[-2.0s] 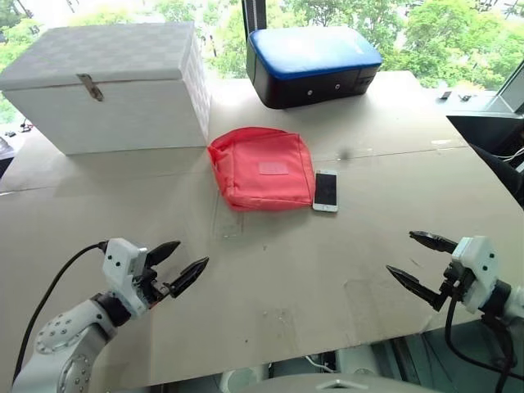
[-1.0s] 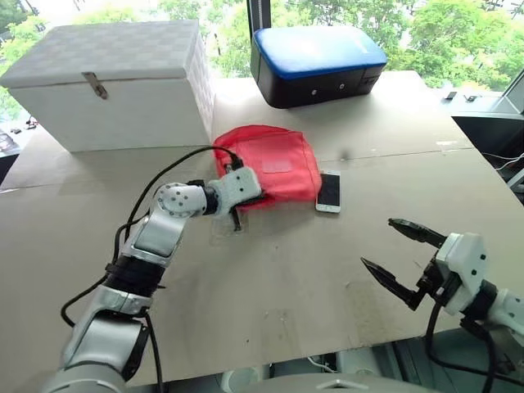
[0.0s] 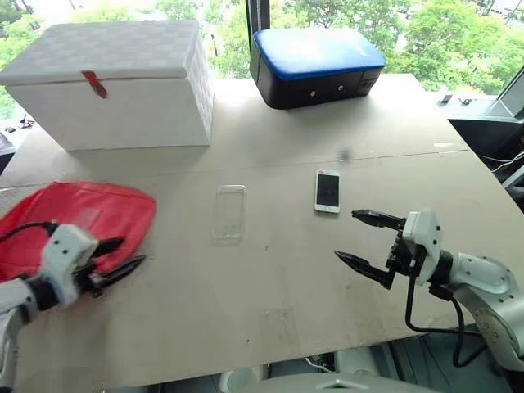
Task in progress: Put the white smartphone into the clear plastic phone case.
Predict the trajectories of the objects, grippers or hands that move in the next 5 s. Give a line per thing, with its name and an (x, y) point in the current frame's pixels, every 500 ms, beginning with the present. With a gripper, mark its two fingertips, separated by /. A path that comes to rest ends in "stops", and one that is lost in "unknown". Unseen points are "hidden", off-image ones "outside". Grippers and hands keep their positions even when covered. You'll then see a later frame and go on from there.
red fabric pouch: (72, 233) (92, 245) (85, 247) (76, 251) stops
clear plastic phone case: (228, 212) (228, 212) (228, 212) (228, 212) (248, 208) (260, 204) (268, 205) (257, 225) (269, 234) stops
left gripper: (124, 239)/(146, 256) (181, 218)/(197, 246) (203, 212)/(212, 242) (225, 207)/(228, 237) (262, 209)/(265, 222) (264, 209)/(281, 223) (262, 195)/(260, 219) (260, 233)/(262, 237) (260, 230)/(267, 246) (246, 213)/(259, 243) (211, 200)/(226, 233)
right gripper: (351, 213)/(334, 251) (356, 216)/(338, 255) (361, 217)/(342, 258) (368, 219)/(347, 261) (368, 220)/(347, 262) (368, 228)/(346, 270) (372, 233)/(348, 275) (373, 234)/(348, 274) (365, 209)/(338, 240) (358, 184)/(329, 204) (330, 174)/(305, 195)

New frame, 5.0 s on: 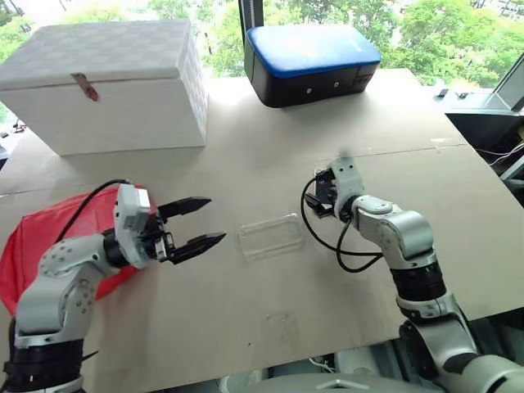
white smartphone: (325, 191) (325, 191) (323, 190) (323, 186) (280, 201) (292, 227) (289, 228) (297, 229) stops
left gripper: (211, 200)/(226, 233) (203, 206)/(215, 242) (215, 195)/(228, 232) (216, 197)/(232, 231) (204, 214)/(219, 247) (196, 232)/(211, 265) (196, 234)/(211, 268) (197, 235)/(213, 269) (196, 239)/(212, 273) (201, 239)/(216, 273) (203, 236)/(219, 270)
right gripper: (330, 174)/(305, 195) (334, 185)/(306, 196) (336, 186)/(307, 193) (333, 176)/(312, 190) (287, 187)/(279, 215) (292, 207)/(296, 240) (292, 208)/(296, 242) (298, 210)/(303, 242) (292, 207)/(305, 246) (287, 204)/(292, 226) (277, 220)/(283, 229)

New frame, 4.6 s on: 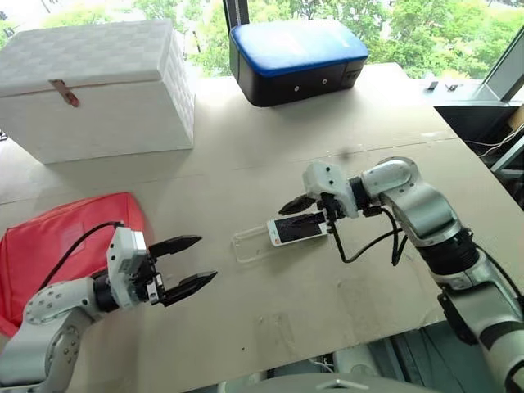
white smartphone: (297, 228) (298, 230) (299, 231) (302, 229) (305, 228) (292, 232) (290, 232) (289, 232) (280, 234) stops
clear plastic phone case: (265, 242) (266, 242) (267, 242) (269, 242) (273, 240) (273, 239) (274, 238) (275, 237) (273, 233) stops
left gripper: (202, 237)/(218, 272) (203, 236)/(219, 270) (204, 234)/(220, 268) (223, 251)/(228, 263) (240, 251)/(241, 254) (243, 249)/(243, 252) stops
right gripper: (278, 213)/(290, 223) (276, 222)/(282, 230) (274, 232)/(273, 237) (314, 208)/(314, 213) (343, 211)/(344, 214) (317, 219)/(318, 222) (318, 216)/(319, 220) (327, 213)/(327, 217) (312, 219)/(312, 223) (306, 224)/(306, 227) (307, 229)/(307, 233)

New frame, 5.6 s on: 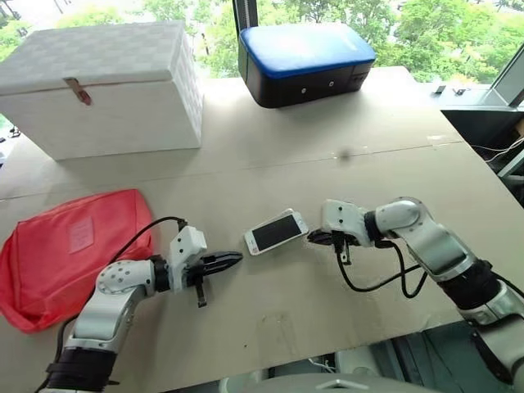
clear plastic phone case: (272, 231) (270, 229) (269, 228) (269, 229) (272, 232) (279, 238) stops
left gripper: (242, 254)/(243, 257) (242, 253)/(243, 257) (244, 252)/(245, 256) (244, 252)/(245, 255) (243, 250)/(244, 254) (246, 236)/(247, 240) (248, 231)/(249, 235) (250, 234)/(251, 238) (247, 239)/(248, 243) (242, 236)/(243, 239) (252, 232)/(253, 235)
right gripper: (308, 236)/(308, 239) (304, 229)/(304, 232) (304, 209)/(305, 213) (305, 203)/(306, 207) (302, 222)/(303, 226) (313, 247)/(314, 250) (311, 237)/(312, 241) (306, 231)/(306, 235) (308, 236)/(308, 240) (312, 234)/(313, 237) (303, 235)/(303, 239)

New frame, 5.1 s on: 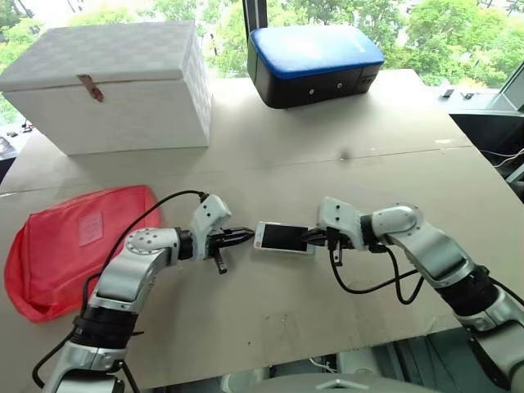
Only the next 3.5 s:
left gripper: (254, 231)/(255, 234) (255, 232)/(255, 235) (253, 232)/(254, 236) (262, 233)/(262, 236) (276, 233)/(277, 237) stops
right gripper: (301, 235)/(301, 239) (304, 239)/(305, 242) (312, 239)/(312, 242) (310, 235)/(311, 238) (302, 228)/(303, 231) (303, 233)/(304, 236) stops

